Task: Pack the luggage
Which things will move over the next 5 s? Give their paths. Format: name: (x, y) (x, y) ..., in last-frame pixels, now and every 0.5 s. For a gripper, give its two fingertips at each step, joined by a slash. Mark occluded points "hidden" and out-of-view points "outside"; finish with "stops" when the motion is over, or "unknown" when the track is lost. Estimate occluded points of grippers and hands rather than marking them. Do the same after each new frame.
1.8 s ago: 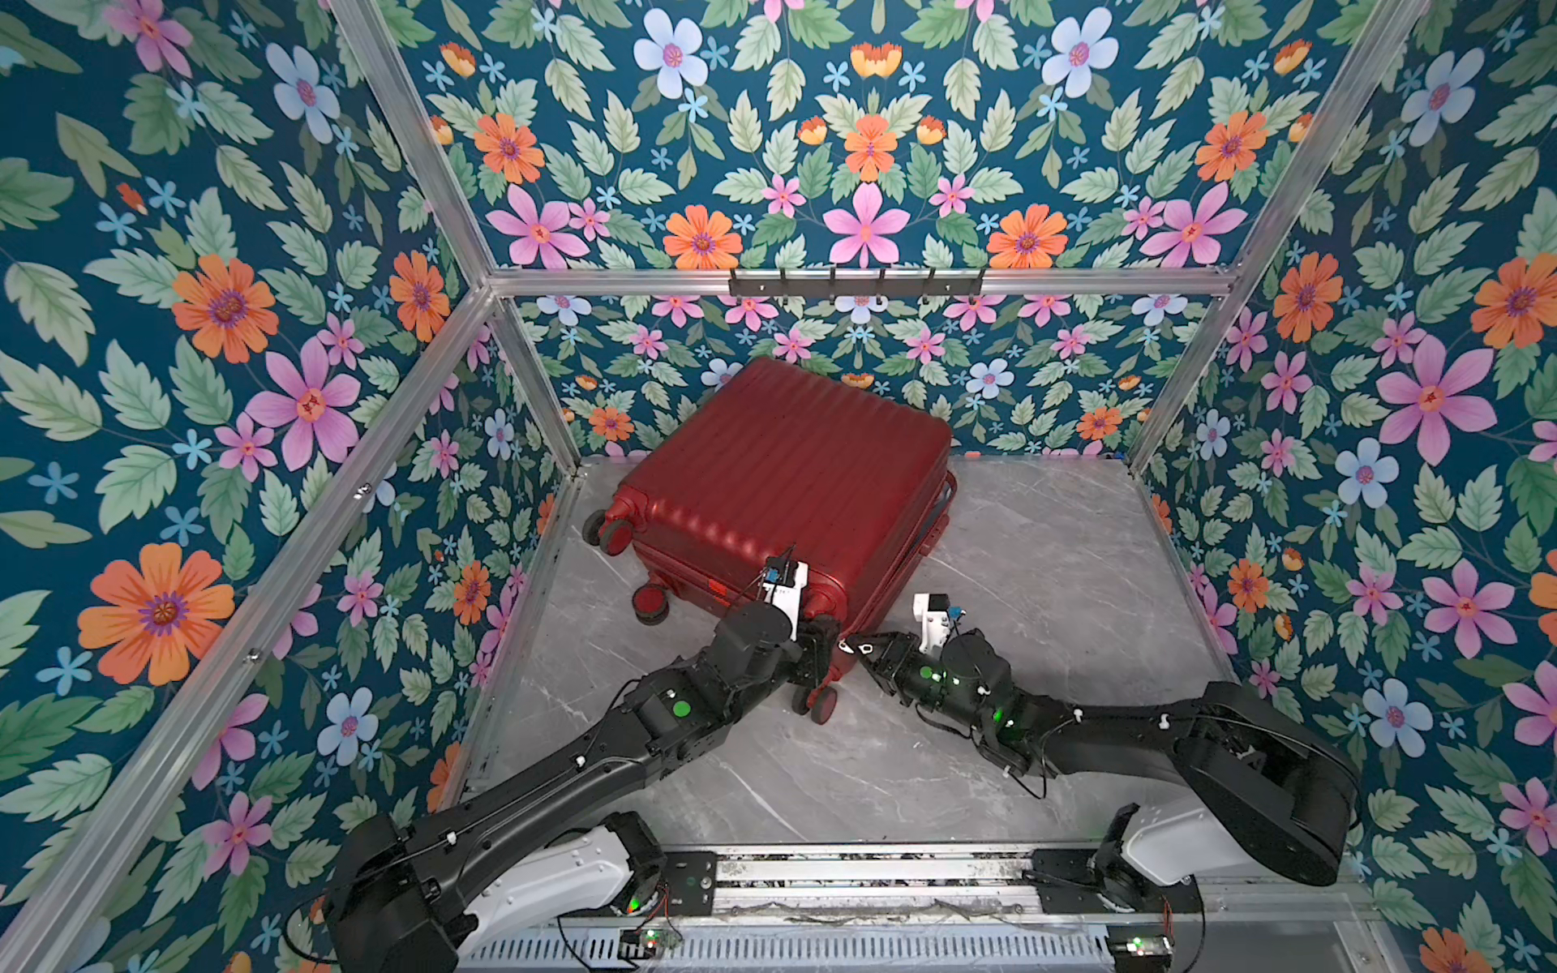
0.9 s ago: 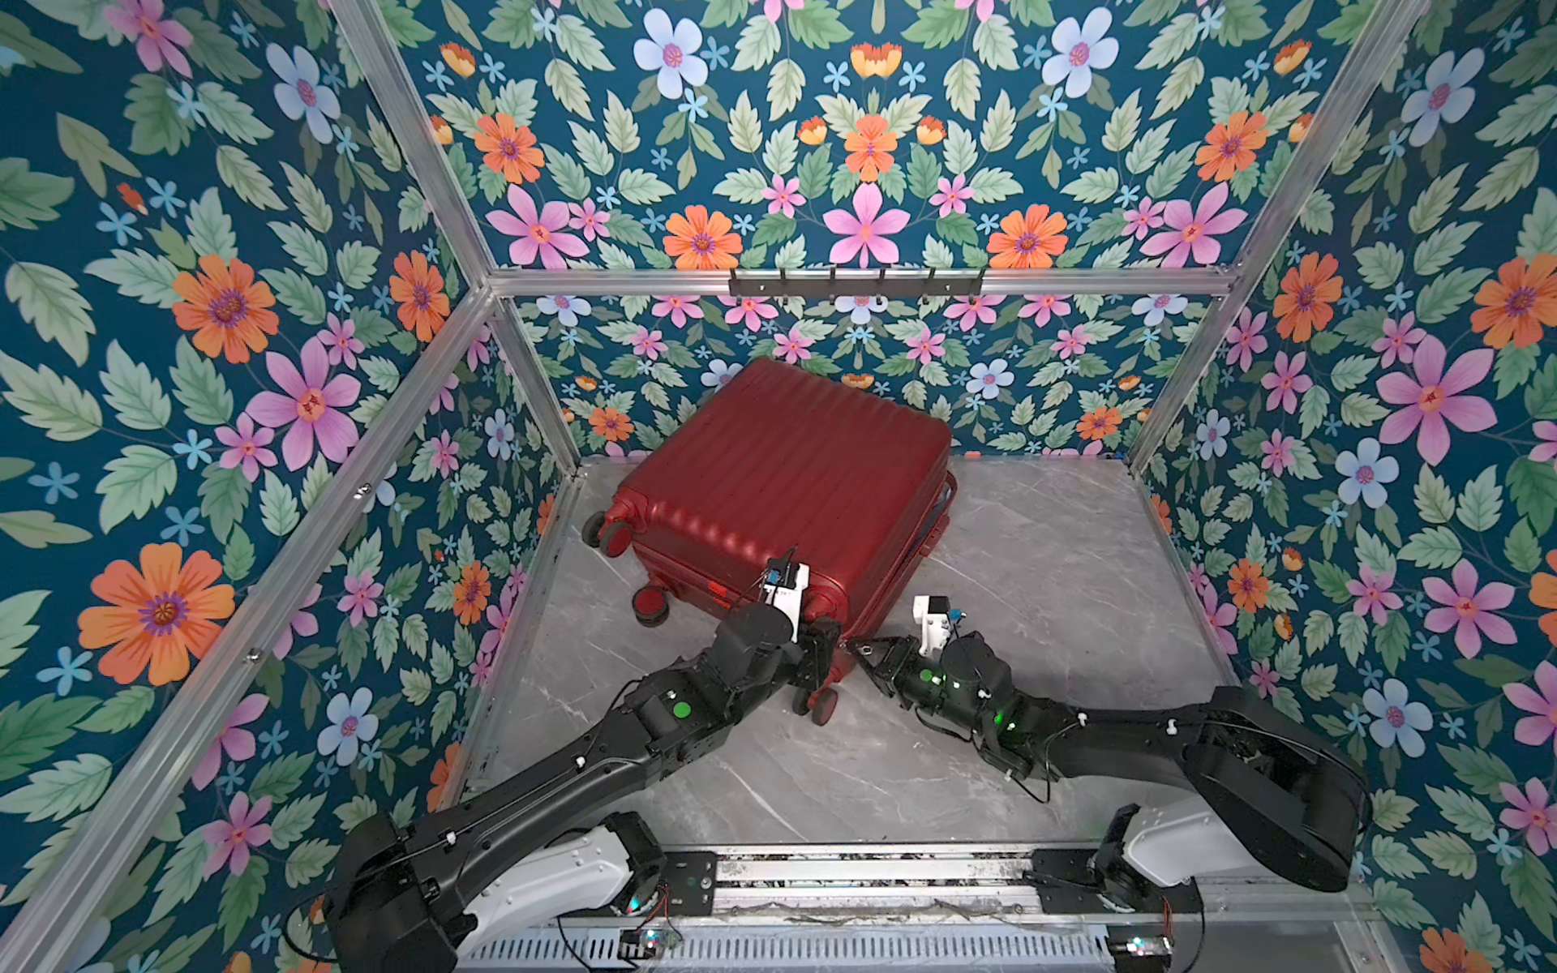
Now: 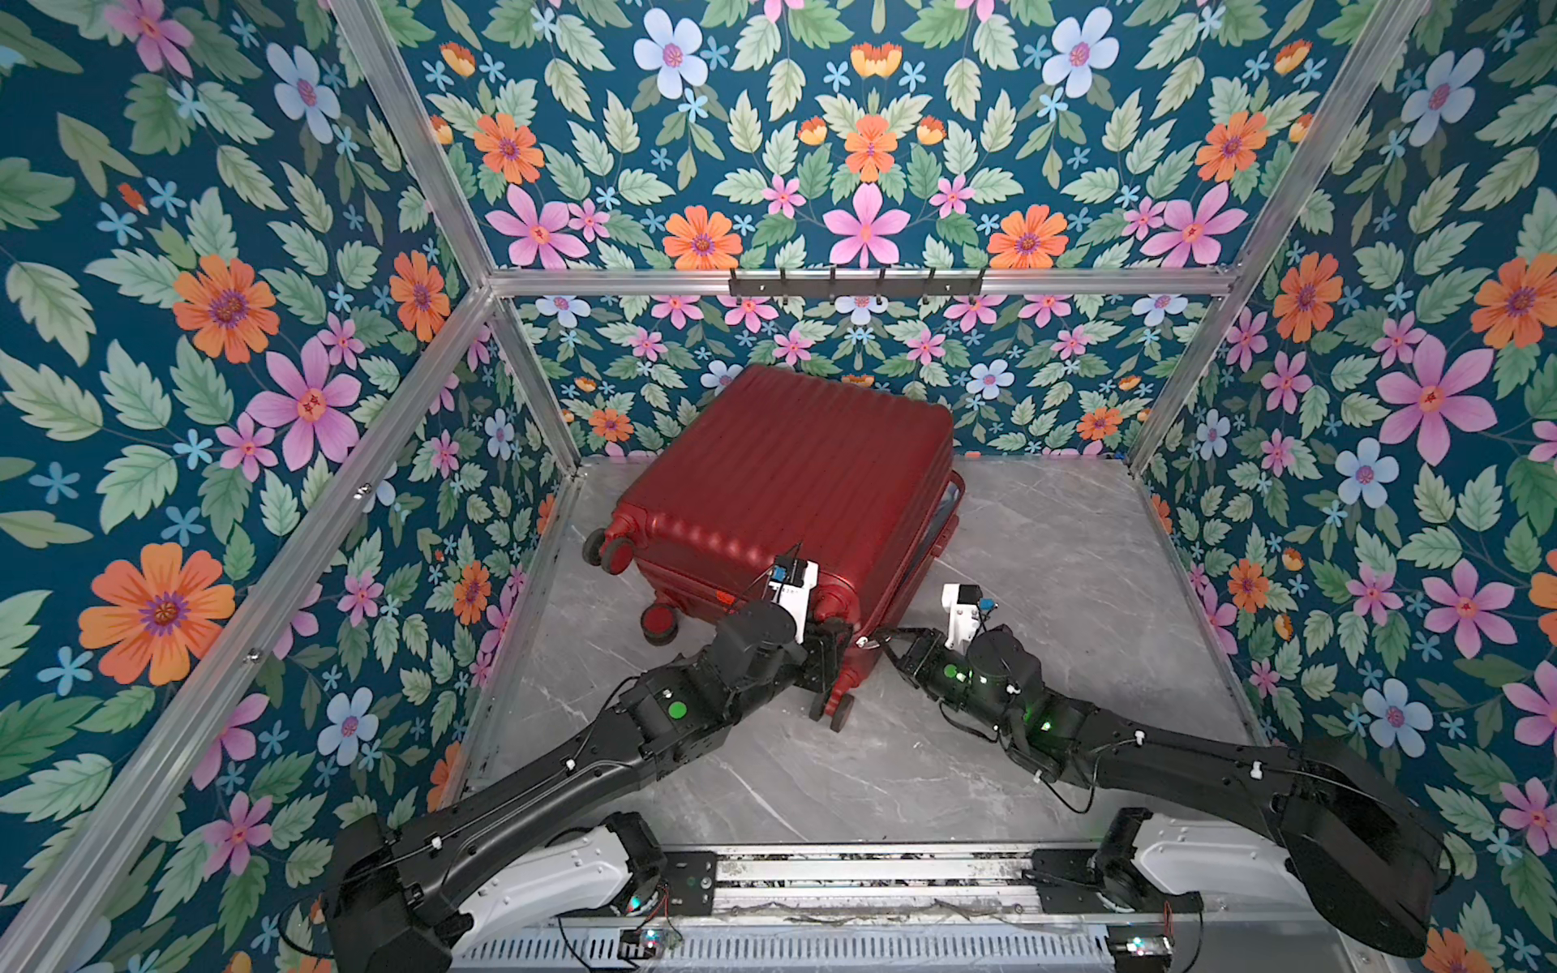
robot's right gripper: (880, 629)/(881, 630) (909, 610)/(910, 611) (917, 598)/(918, 598) (862, 673)/(907, 647) (883, 659)/(936, 635) (849, 684)/(896, 654) (845, 657)/(878, 642) (855, 649)/(869, 643) (862, 645)/(865, 644) (865, 640)/(867, 640) (895, 627)/(897, 626)

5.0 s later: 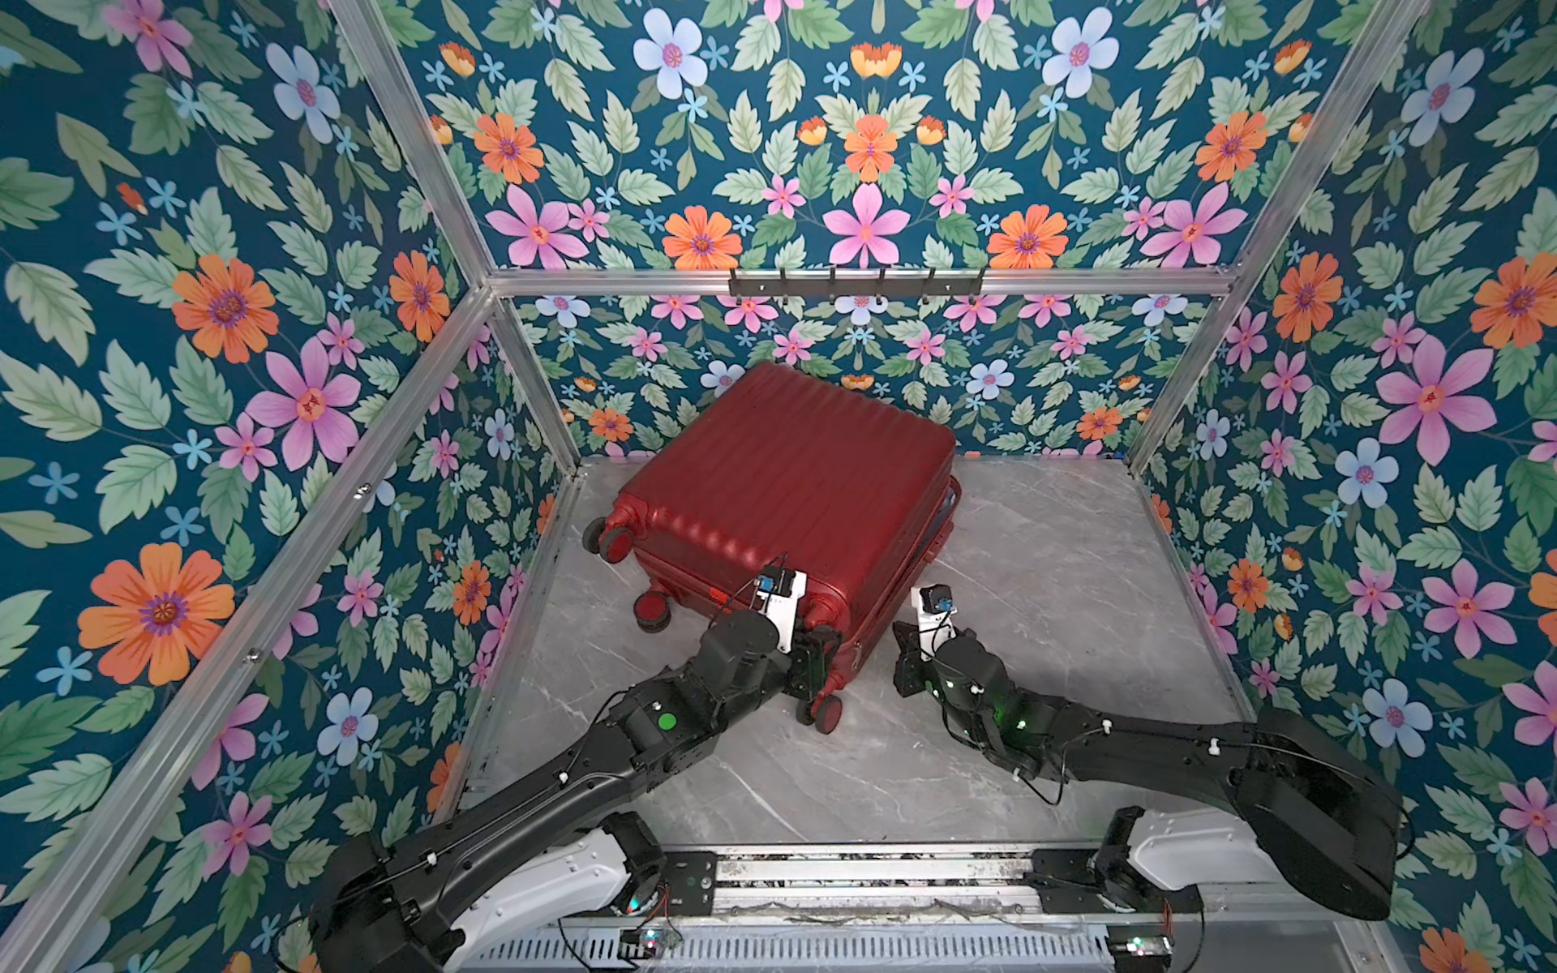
robot's right gripper: (895, 627)/(897, 626) (871, 674)/(894, 649) (856, 681)/(873, 656) (848, 673)/(862, 654) (854, 660)/(858, 655) (855, 660)/(858, 655) (851, 653)/(853, 651) (848, 651)/(849, 650) (844, 646)/(845, 645) (847, 636)/(848, 635) (877, 604)/(878, 604)

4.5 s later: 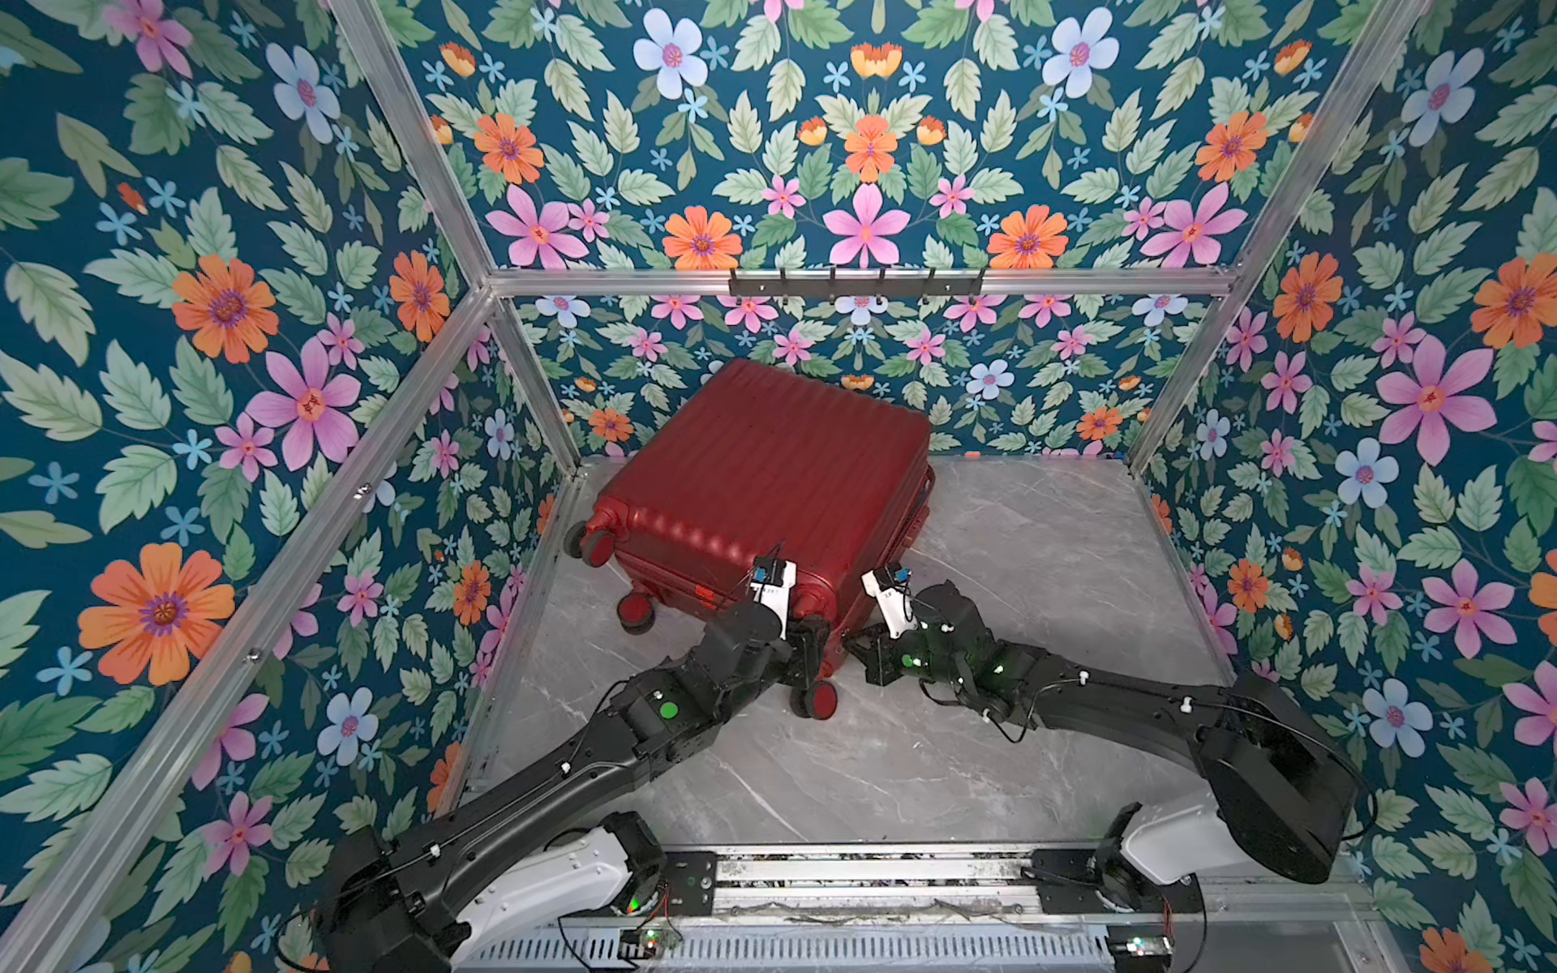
red hard-shell suitcase: (759, 508) (757, 519) (757, 525) (756, 530) (751, 539) (749, 542) (748, 541) (747, 540) (739, 542) stops
robot's left gripper: (808, 627)/(837, 633) (809, 636)/(838, 643) (810, 644)/(839, 652) (809, 651)/(838, 660) (781, 673)/(809, 683) (773, 678)/(801, 688) (772, 678)/(801, 687) (772, 676)/(800, 685) (767, 675)/(796, 684) (776, 674)/(805, 683) (784, 671)/(813, 679)
robot's right gripper: (847, 636)/(848, 635) (877, 604)/(878, 604) (916, 572)/(917, 572) (938, 560)/(938, 560) (894, 627)/(903, 618) (871, 631)/(878, 622) (869, 627)/(870, 625) (864, 623)/(866, 621) (855, 613)/(855, 613) (874, 583)/(875, 583) (895, 548)/(896, 548)

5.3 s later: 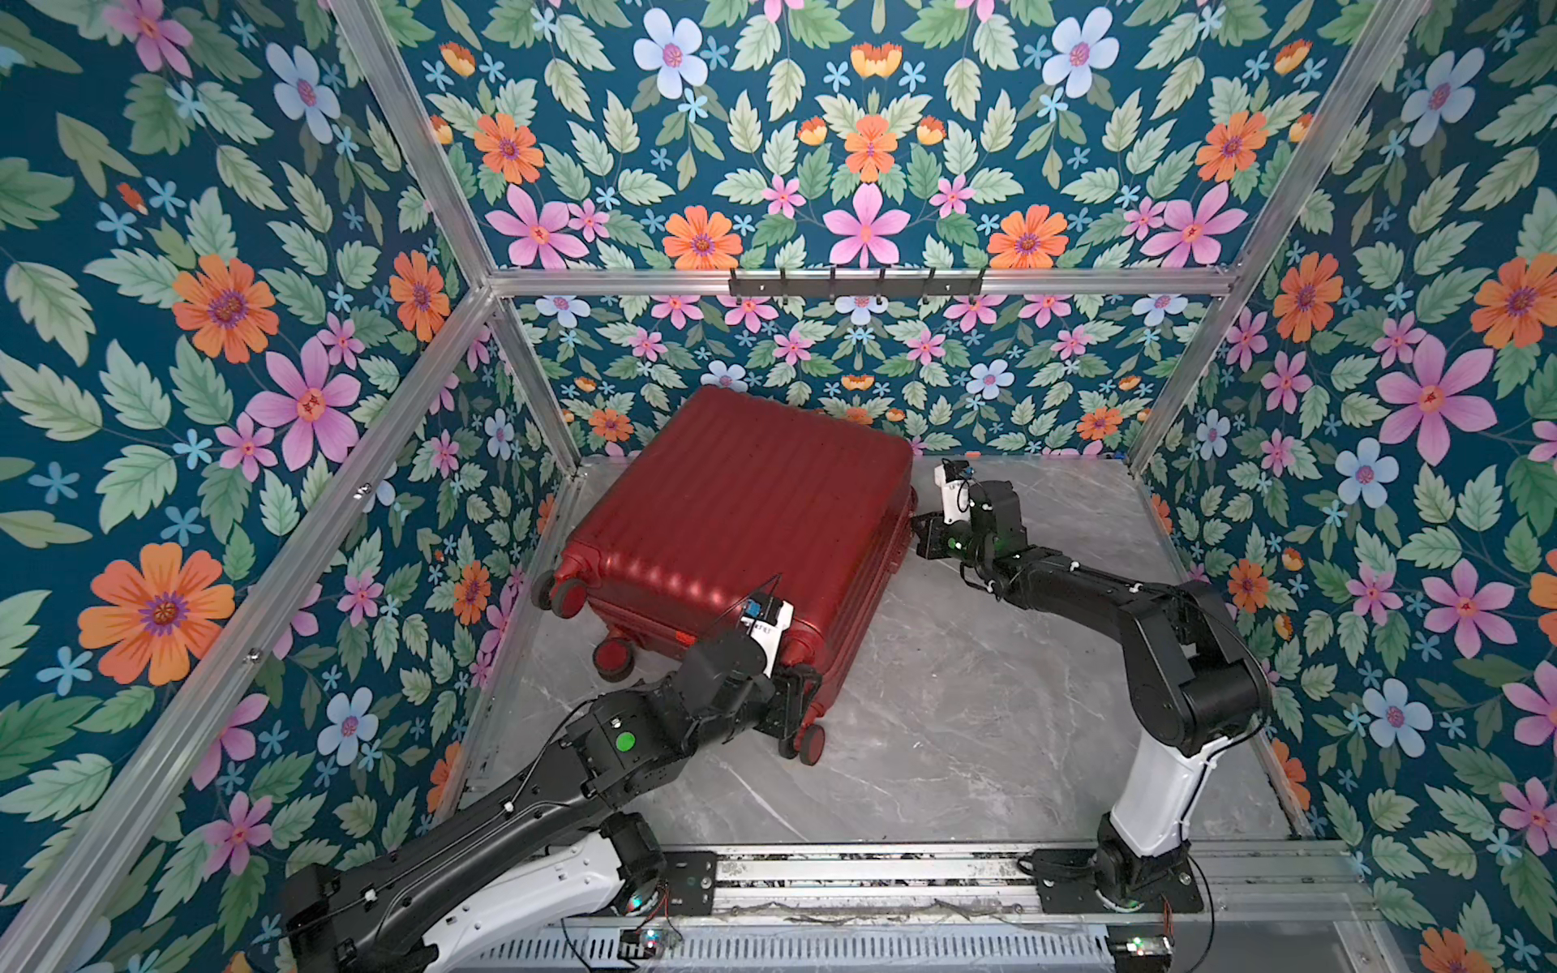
red hard-shell suitcase: (735, 550) (744, 555) (732, 555) (737, 562) (747, 562) (747, 562) (747, 562) (749, 562) (761, 563) (782, 558) (786, 552)
robot's left gripper: (797, 678)/(826, 688) (808, 687)/(836, 699) (809, 688)/(837, 699) (802, 706)/(830, 719) (769, 643)/(821, 668) (693, 523)/(758, 522) (594, 446)/(640, 424) (613, 445)/(649, 426) (685, 427)/(717, 414) (791, 395)/(823, 390) (775, 372)/(818, 365)
robot's right gripper: (916, 519)/(917, 519) (930, 499)/(931, 499) (910, 483)/(911, 483) (931, 489)/(954, 492) (957, 461)/(987, 470) (950, 516)/(975, 528) (915, 620)/(943, 622) (857, 698)/(885, 676) (784, 713)/(811, 679) (763, 715)/(791, 678) (850, 636)/(887, 599)

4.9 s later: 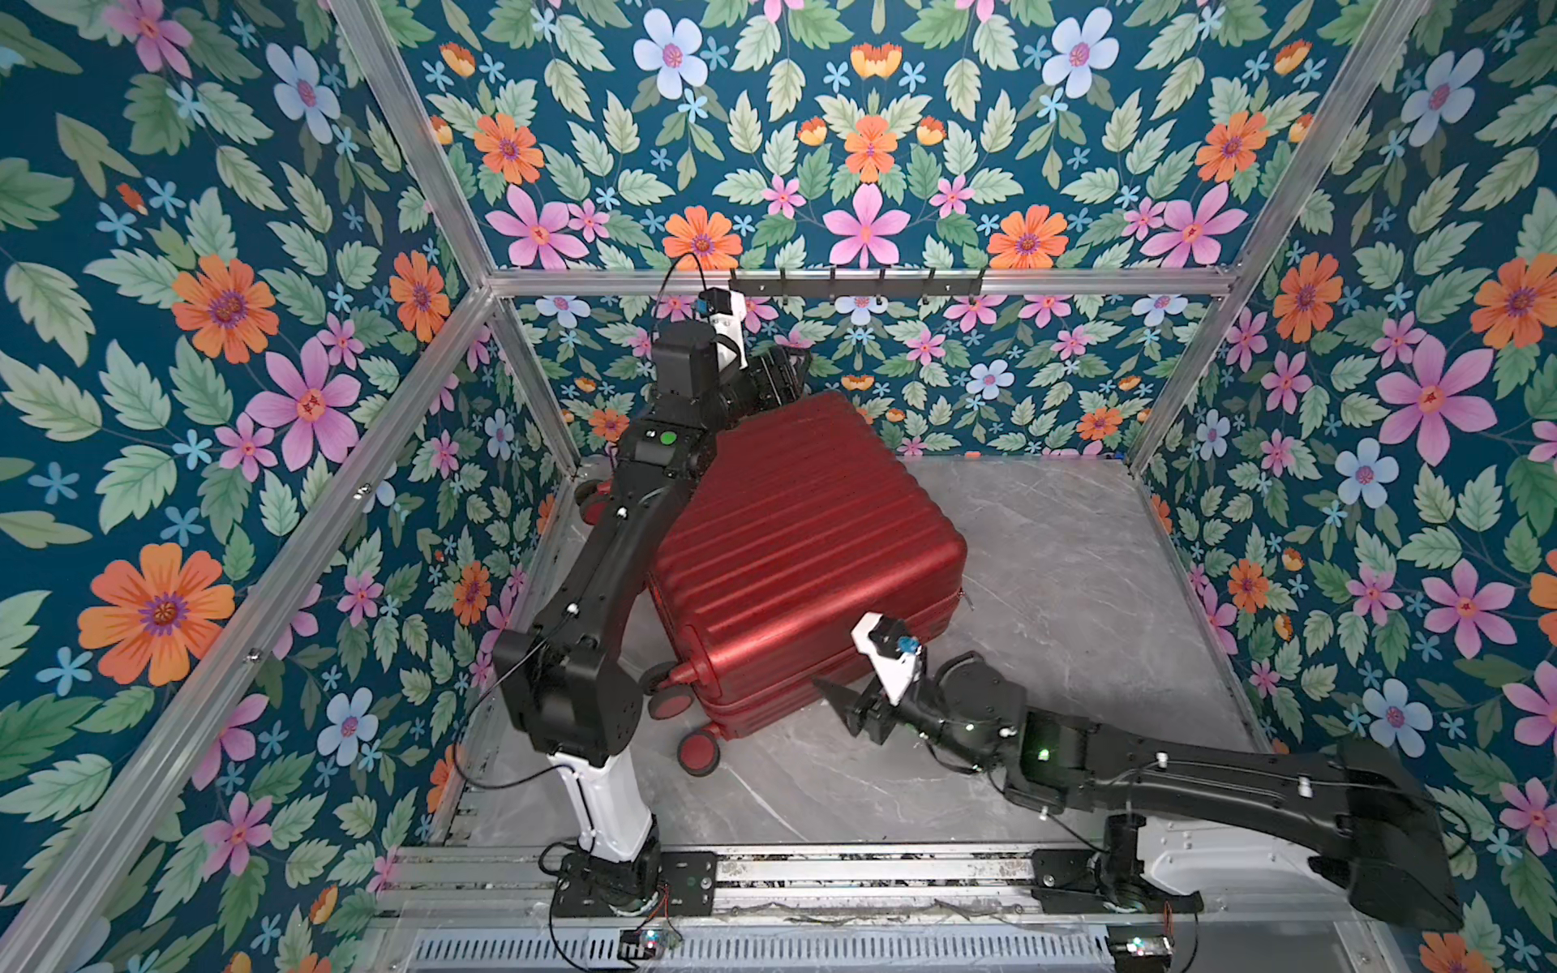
red hard-shell suitcase: (786, 552) (786, 552) (772, 550) (738, 545) (718, 542) (718, 542) (728, 541) (782, 531) (822, 528) (843, 528) (864, 526)
robot's left gripper: (775, 364)/(814, 355) (836, 526)/(887, 536) (814, 663)/(862, 668) (715, 664)/(759, 650) (678, 655)/(722, 635) (681, 657)/(726, 636) (677, 657)/(722, 635) (685, 628)/(728, 608) (682, 593)/(722, 573) (686, 571)/(725, 553) (704, 551)/(742, 534)
robot's right gripper: (813, 674)/(846, 632) (985, 493)/(1022, 498) (949, 497)/(968, 514) (896, 573)/(915, 583) (898, 547)/(916, 559) (862, 531)/(879, 543) (865, 540)/(866, 540) (913, 593)/(915, 595) (862, 658)/(885, 668) (905, 657)/(945, 653) (1046, 519)/(1077, 549)

